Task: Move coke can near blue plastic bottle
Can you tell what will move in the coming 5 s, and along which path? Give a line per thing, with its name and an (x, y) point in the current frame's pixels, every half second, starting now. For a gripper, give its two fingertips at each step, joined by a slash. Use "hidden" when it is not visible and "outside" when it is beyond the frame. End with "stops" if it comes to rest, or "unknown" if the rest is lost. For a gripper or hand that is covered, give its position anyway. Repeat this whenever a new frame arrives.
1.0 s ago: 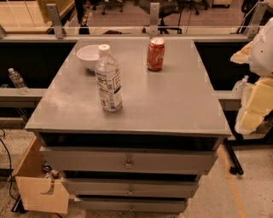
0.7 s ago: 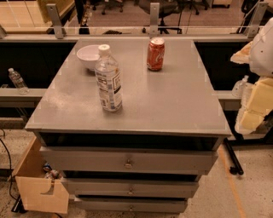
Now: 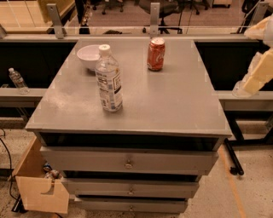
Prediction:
robot gripper with yellow fingers: (238, 92)/(245, 34) (227, 78)/(235, 29) (221, 74)/(231, 28) (209, 68)/(221, 26) (187, 59)/(203, 23) (167, 54)/(187, 22) (152, 58)/(176, 27) (145, 60)/(169, 30) (141, 59)/(165, 30) (144, 55)/(159, 38) (147, 52)/(153, 42)

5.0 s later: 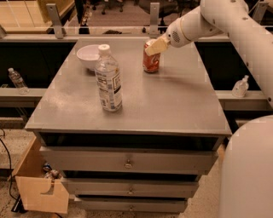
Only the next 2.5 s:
red coke can: (151, 56) (143, 53) (116, 43) stops
robot gripper with yellow fingers: (147, 52)/(153, 42) (149, 49)/(153, 41) (155, 43)/(153, 39) (154, 43)/(152, 39) (153, 44)/(151, 40) (152, 45)/(150, 40)

